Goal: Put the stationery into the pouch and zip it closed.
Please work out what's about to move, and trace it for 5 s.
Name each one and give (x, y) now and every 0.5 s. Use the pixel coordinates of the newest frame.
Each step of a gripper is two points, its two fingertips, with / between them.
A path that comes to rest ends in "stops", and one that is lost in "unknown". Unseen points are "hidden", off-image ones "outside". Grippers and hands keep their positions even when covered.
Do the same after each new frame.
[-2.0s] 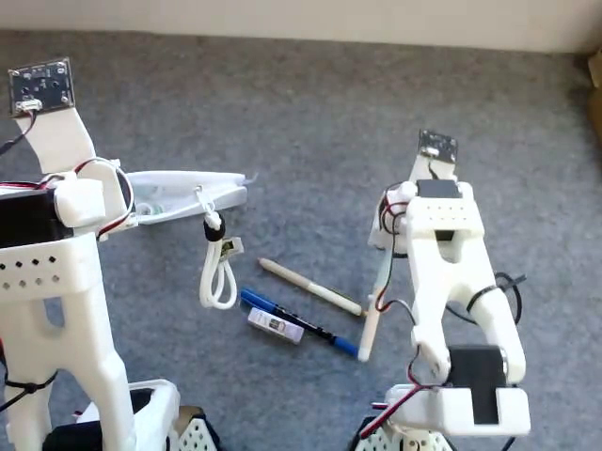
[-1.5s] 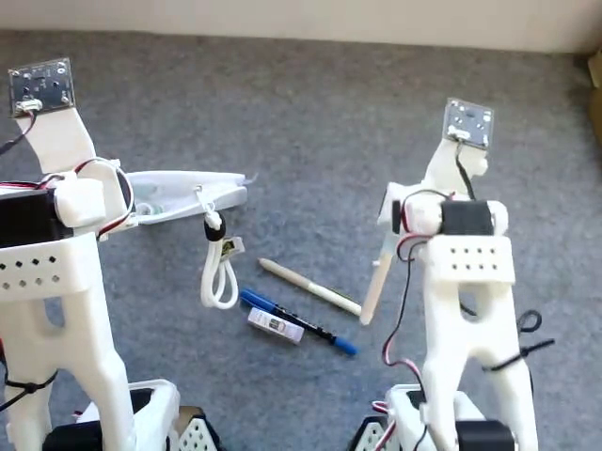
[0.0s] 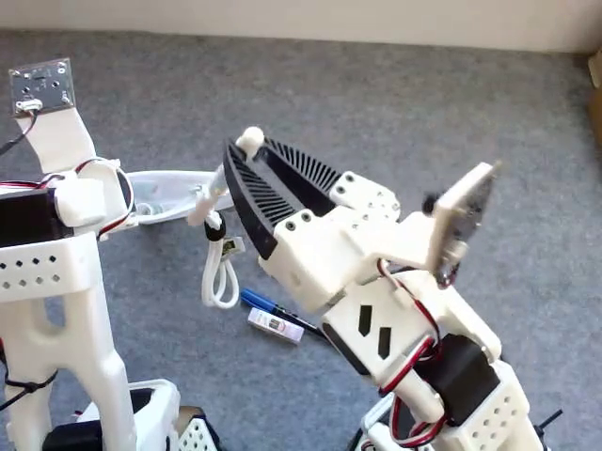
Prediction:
translucent white zipper pouch: (179, 195) (179, 196) (179, 197) (180, 199) (180, 199) (177, 196) (173, 194) (169, 193) (154, 189) stops
coiled white cable zipper pull: (220, 262) (220, 263) (219, 264) (216, 266) (215, 264) (211, 260) (204, 255) (193, 249) (165, 244) stops
mint and peach pen: (224, 177) (208, 183) (186, 196) (152, 222) (152, 213) (149, 213) (147, 210) (142, 209) (129, 209) stops
left gripper: (120, 207)/(127, 203) (121, 207)/(127, 203) (121, 207)/(128, 203) (122, 209)/(128, 205) (122, 210)/(129, 207) (119, 210)/(125, 206) (112, 209)/(119, 205) (107, 209)/(113, 205) (90, 209)/(97, 205) stops
right gripper: (229, 142)/(259, 138) (210, 160)/(238, 154) (187, 187)/(210, 178) (151, 240)/(166, 221) (151, 252)/(169, 220) (176, 245)/(196, 215) (223, 242)/(247, 216) (262, 246)/(292, 226) (270, 281)/(297, 257) (274, 287)/(299, 264) (279, 286)/(300, 266)

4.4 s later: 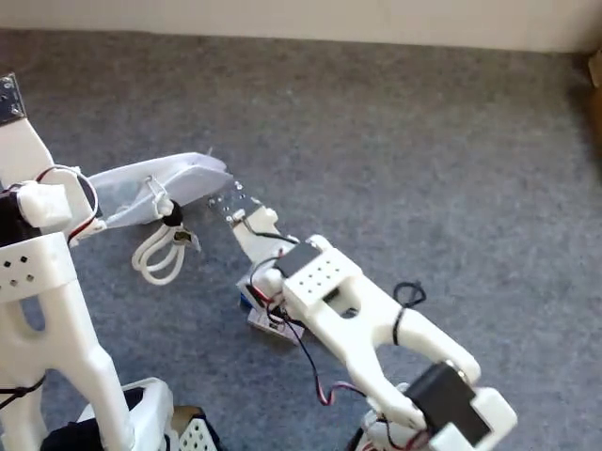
translucent white zipper pouch: (154, 189) (153, 189) (152, 190) (153, 190) (153, 190) (153, 190) (153, 189) (154, 189) (160, 190) (177, 189) (185, 189)
coiled white cable zipper pull: (163, 245) (164, 245) (165, 245) (163, 245) (163, 244) (165, 244) (166, 244) (167, 244) (176, 243) (218, 239) (231, 237)
mint and peach pen: (129, 209) (128, 209) (128, 210) (128, 210) (128, 210) (128, 210) (128, 209) (129, 209) (135, 208) (152, 204) (160, 202)
beige and white pen: hidden hidden (311, 288) hidden hidden hidden hidden (304, 267) (293, 270) (260, 272) (252, 269)
left gripper: (90, 209)/(97, 205) (90, 210)/(96, 206) (89, 210)/(96, 207) (89, 210)/(96, 207) (89, 210)/(96, 207) (89, 210)/(96, 207) (89, 210)/(96, 207) (91, 210)/(97, 207) (100, 210)/(106, 206) (119, 205)/(126, 201) (128, 203)/(135, 199)
right gripper: (273, 288)/(299, 264) (278, 286)/(300, 266) (285, 284)/(299, 268) (290, 280)/(299, 269) (291, 272)/(302, 263) (288, 259)/(299, 250) (280, 246)/(293, 238) (273, 235)/(287, 228) (269, 233)/(285, 226) (246, 251)/(264, 238) (249, 258)/(264, 243)

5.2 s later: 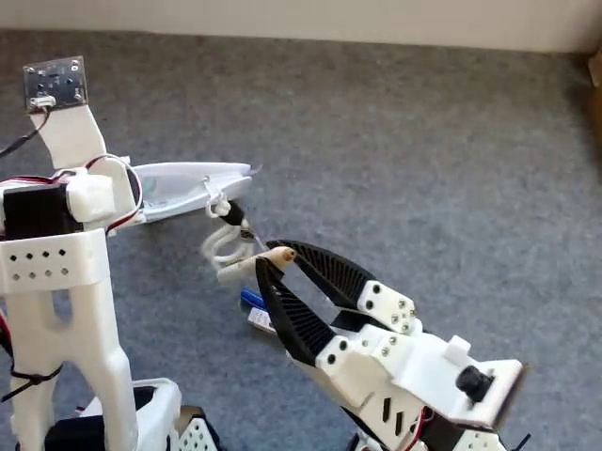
translucent white zipper pouch: (185, 190) (185, 190) (185, 190) (185, 188) (185, 187) (183, 186) (183, 187) (178, 187) (169, 186) (164, 184) (154, 182)
coiled white cable zipper pull: (228, 237) (212, 241) (209, 241) (193, 238) (193, 232) (199, 234) (204, 234) (196, 234) (180, 233) (174, 232) (156, 231)
mint and peach pen: (161, 202) (161, 202) (161, 202) (161, 202) (161, 202) (160, 201) (160, 200) (153, 200) (141, 199) (135, 200) (125, 202)
beige and white pen: (256, 266) (232, 221) (177, 184) (179, 163) (185, 175) (179, 178) (179, 188) (171, 195) (158, 194) (152, 194) (141, 195)
left gripper: (129, 203)/(135, 199) (129, 203)/(135, 199) (129, 203)/(135, 199) (129, 203)/(135, 199) (129, 203)/(135, 199) (126, 203)/(133, 199) (126, 203)/(133, 199) (120, 202)/(126, 198) (109, 201)/(116, 197) (103, 202)/(110, 198) (92, 203)/(99, 199)
right gripper: (258, 257)/(270, 243) (225, 212)/(242, 195) (159, 171)/(177, 155) (156, 144)/(173, 133) (161, 158)/(177, 148) (177, 154)/(204, 127) (189, 149)/(220, 120) (208, 168)/(240, 139) (237, 232)/(267, 206) (256, 294)/(282, 268) (254, 334)/(274, 305)

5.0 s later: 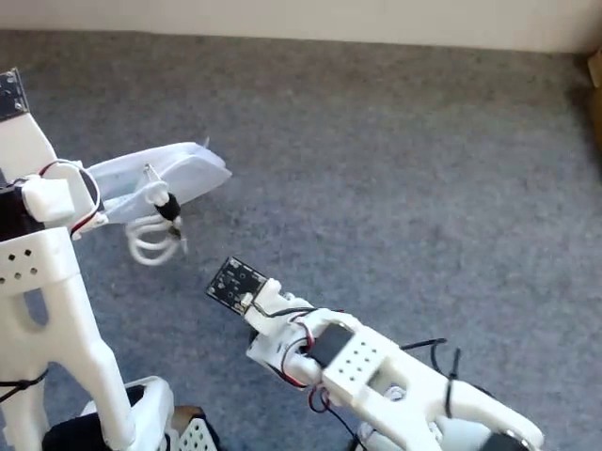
translucent white zipper pouch: (154, 182) (153, 185) (153, 185) (153, 185) (153, 185) (153, 185) (155, 186) (161, 188) (166, 190) stops
coiled white cable zipper pull: (156, 231) (161, 236) (150, 237) (158, 237) (170, 236) (176, 236) (177, 239) (169, 241) (168, 243) (188, 241) (189, 244)
mint and peach pen: (125, 202) (124, 204) (124, 204) (124, 204) (124, 204) (124, 204) (126, 204) (133, 203) (140, 203) stops
beige and white pen: (141, 195) (140, 196) (140, 196) (140, 196) (140, 196) (140, 196) (142, 197) (149, 197) (155, 198) stops
lilac rectangular eraser: hidden hidden hidden hidden hidden hidden (261, 303) (243, 264) (223, 231) (187, 217) (154, 200)
left gripper: (92, 203)/(99, 199) (91, 205)/(98, 202) (91, 206)/(98, 202) (91, 206)/(98, 202) (91, 206)/(98, 202) (91, 206)/(98, 202) (93, 207)/(100, 203) (100, 207)/(107, 203) (107, 208)/(113, 204) stops
right gripper: (254, 334)/(274, 305) (262, 337)/(278, 308) (266, 335)/(280, 313) (270, 334)/(278, 318) (271, 335)/(279, 319) (260, 328)/(271, 310) (244, 303)/(262, 287) (226, 265)/(250, 249) (206, 234)/(235, 216) (169, 222)/(199, 200) (136, 203)/(165, 183)

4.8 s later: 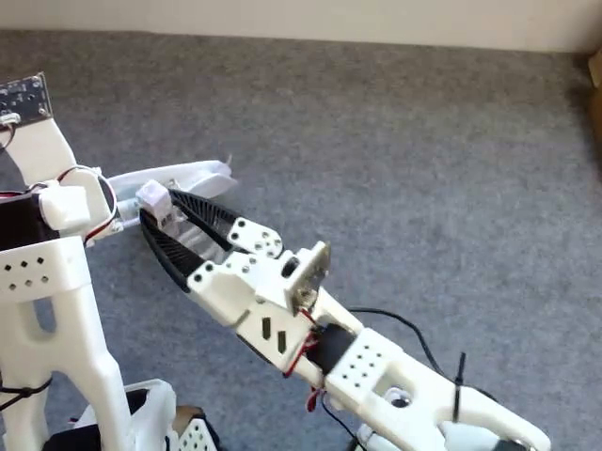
translucent white zipper pouch: (167, 193) (167, 193) (167, 193) (167, 194) (170, 197) (173, 200) (172, 204) (171, 211) (170, 204) (169, 195) (169, 197)
coiled white cable zipper pull: (196, 241) (179, 247) (170, 251) (170, 253) (184, 256) (194, 258) (187, 260) (188, 261) (202, 247) (218, 230) (228, 238)
mint and peach pen: (139, 206) hidden hidden hidden hidden hidden hidden hidden hidden (154, 200) (155, 203)
lilac rectangular eraser: (159, 208) (146, 189) (132, 172) (133, 176) (138, 184) (142, 191) (136, 195) (135, 202) (133, 196) (129, 187) (129, 189)
right gripper: (142, 210)/(169, 191) (128, 191)/(158, 171) (114, 171)/(143, 153) (115, 173)/(143, 155) (123, 185)/(151, 157) (129, 195)/(158, 162) (143, 205)/(170, 173) (153, 205)/(163, 194) (157, 208)/(163, 204) (160, 214)/(166, 209) (155, 227)/(160, 222)

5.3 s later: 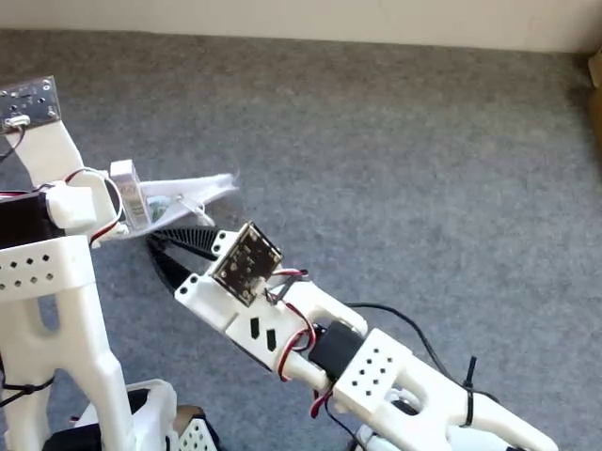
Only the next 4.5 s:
translucent white zipper pouch: (169, 203) (169, 201) (168, 197) (168, 190) (163, 173) (158, 169) (152, 172) (144, 176) (149, 177) (155, 179)
coiled white cable zipper pull: (230, 253) (234, 243) (230, 239) (214, 241) (216, 211) (226, 197) (219, 195) (187, 200) (193, 200) (202, 200)
mint and peach pen: (155, 207) (155, 206) (153, 203) (151, 199) (143, 187) (139, 181) (135, 188) (131, 202) (135, 202) (141, 204)
lilac rectangular eraser: (131, 195) (130, 193) (128, 189) (125, 183) (113, 168) (109, 159) (106, 146) (102, 138) (111, 141) (123, 145)
left gripper: (112, 215)/(119, 211) (112, 215)/(119, 211) (111, 214)/(118, 210) (111, 212)/(117, 208) (106, 207)/(113, 203) (99, 195)/(105, 191) (88, 174)/(94, 171) (82, 160)/(89, 156) (89, 163)/(96, 159) (102, 168)/(108, 164)
right gripper: (148, 238)/(153, 232) (152, 241)/(158, 235) (155, 228)/(161, 222) (142, 228)/(147, 223) (130, 212)/(136, 207) (146, 204)/(154, 198) (203, 236)/(214, 228) (252, 272)/(270, 262) (238, 202)/(269, 195) (171, 108)/(218, 106)

